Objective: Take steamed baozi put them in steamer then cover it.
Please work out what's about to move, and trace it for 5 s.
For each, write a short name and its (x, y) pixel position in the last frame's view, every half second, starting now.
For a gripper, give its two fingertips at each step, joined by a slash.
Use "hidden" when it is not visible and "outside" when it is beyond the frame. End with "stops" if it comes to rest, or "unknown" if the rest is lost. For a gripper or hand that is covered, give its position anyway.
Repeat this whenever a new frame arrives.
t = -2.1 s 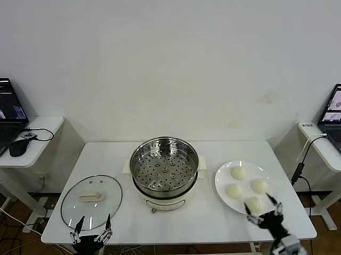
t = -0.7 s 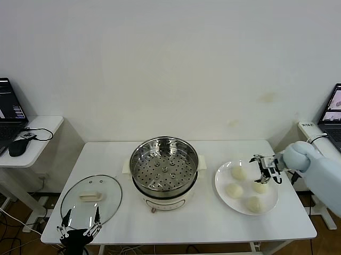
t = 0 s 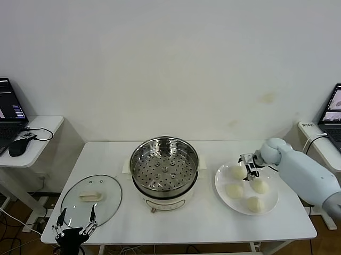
white baozi: (239, 173) (239, 172) (232, 162) (213, 141) (187, 137) (162, 144) (162, 150) stops
robot's left gripper: (66, 209)/(93, 207) (65, 209)/(93, 206) (66, 209)/(93, 206) (68, 204)/(95, 202) (63, 201)/(91, 198) (61, 202)/(88, 198) (61, 201)/(88, 198) (61, 201)/(89, 198) (61, 198)/(90, 196) stops
robot's right gripper: (239, 164)/(243, 180) (239, 167)/(242, 180) (241, 150)/(245, 163) (211, 126)/(217, 140) (170, 132)/(181, 143) (156, 143)/(169, 150) (156, 148)/(170, 154) (158, 141)/(175, 150) (196, 130)/(209, 146) (236, 156)/(245, 175) (241, 174)/(249, 193)

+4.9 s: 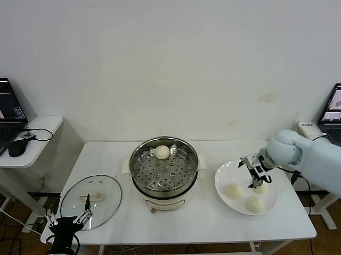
white baozi: (234, 191) (234, 191) (234, 191) (234, 190) (233, 178) (212, 165) (176, 157) (152, 162) (147, 166) stops
robot's left gripper: (60, 197)/(88, 195) (59, 197)/(87, 195) (59, 197)/(87, 195) (58, 197)/(86, 195) (57, 196)/(86, 193) (58, 191)/(86, 189) (53, 188)/(82, 186) (52, 188)/(81, 185) (52, 186)/(81, 184) (53, 185)/(82, 183) (57, 187)/(85, 185)
robot's right gripper: (241, 171)/(249, 190) (238, 181)/(244, 200) (233, 182)/(238, 201) (234, 185)/(238, 198) (235, 174)/(238, 186) (213, 139)/(216, 153) (171, 143)/(173, 157) (150, 158)/(151, 172) (146, 156)/(148, 174) (169, 141)/(174, 160) (226, 153)/(234, 173)

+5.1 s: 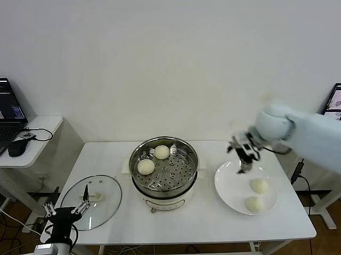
white baozi: (255, 204) (255, 204) (255, 204) (255, 202) (255, 199) (251, 189) (230, 147) (184, 147) (165, 167) (165, 178) (167, 180)
robot's left gripper: (58, 188)/(86, 186) (60, 190)/(88, 188) (59, 191)/(86, 189) (58, 190)/(86, 188) (58, 190)/(85, 188) (57, 187)/(85, 185) (56, 186)/(84, 184) (51, 186)/(79, 183) stops
robot's right gripper: (235, 159)/(243, 179) (251, 185)/(260, 205) (255, 194)/(263, 214) (255, 195)/(261, 214) (254, 199)/(259, 213) (254, 182)/(257, 195) (225, 139)/(229, 153) (178, 143)/(185, 156) (160, 163)/(171, 173) (160, 175)/(173, 183) (160, 168)/(178, 179)

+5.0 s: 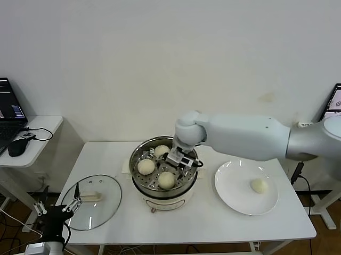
white baozi: (259, 186) (259, 186) (259, 186) (259, 186) (259, 186) (259, 186) (256, 181) (238, 159) (221, 137) (206, 145) (192, 152)
robot's left gripper: (48, 187)/(77, 183) (48, 184)/(77, 182) (54, 183)/(83, 181) (55, 184)/(83, 182) (54, 184)/(83, 182) (54, 184)/(82, 183) (54, 185)/(82, 183) (54, 183)/(82, 181) stops
robot's right gripper: (160, 168)/(178, 179) (188, 141)/(200, 159) (246, 148)/(252, 168) (265, 170)/(269, 189) (265, 176)/(269, 195) (261, 178)/(264, 195) (260, 180)/(262, 193) (257, 160)/(259, 173) (218, 131)/(220, 145) (185, 143)/(187, 157) (181, 153)/(182, 167)

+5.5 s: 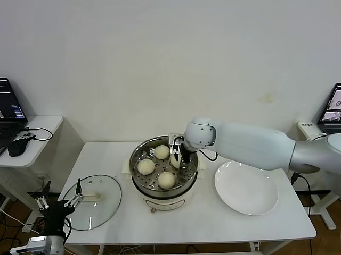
glass lid with cream handle: (92, 202) (92, 202) (92, 202) (92, 202) (92, 202) (92, 202) (92, 202) (92, 202) (90, 202) (85, 196) (79, 181)
robot's left gripper: (50, 182)/(79, 179) (51, 182)/(80, 180) (55, 183)/(83, 182) (52, 180)/(79, 184) (68, 190)/(81, 202) (83, 192)/(88, 204) (83, 183)/(88, 195) (85, 175)/(89, 188) (85, 179)/(88, 186) (84, 181)/(85, 182) (69, 163)/(70, 165)
robot's right gripper: (180, 152)/(181, 168) (182, 141)/(181, 160) (193, 126)/(184, 145) (225, 117)/(206, 130) (282, 144)/(258, 149) (308, 165)/(281, 167) (315, 174)/(287, 175) (316, 178)/(288, 179) (312, 179)/(285, 180) (306, 178)/(279, 179) (297, 177)/(271, 179)

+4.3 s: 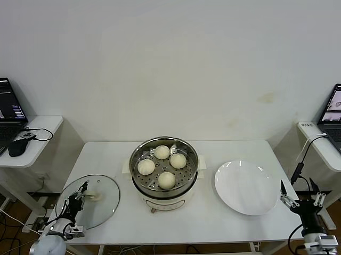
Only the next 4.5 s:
glass lid with cream handle: (88, 202) (82, 187) (83, 173) (114, 163) (144, 158) (161, 162) (164, 164) stops
robot's left gripper: (85, 182)/(87, 184) (77, 173)/(78, 175) (73, 150)/(74, 151) (106, 139)/(107, 140) (138, 134)/(139, 135) (157, 137)/(158, 139) (161, 139)/(162, 141) (162, 141)/(162, 142) (158, 138)/(160, 146) (148, 145)/(156, 161)
robot's right gripper: (309, 179)/(282, 180) (301, 176)/(275, 178) (292, 178)/(267, 181) (281, 180)/(257, 184) (273, 181)/(251, 186) (271, 182)/(249, 187) (270, 184)/(248, 189) (270, 184)/(247, 189) stops

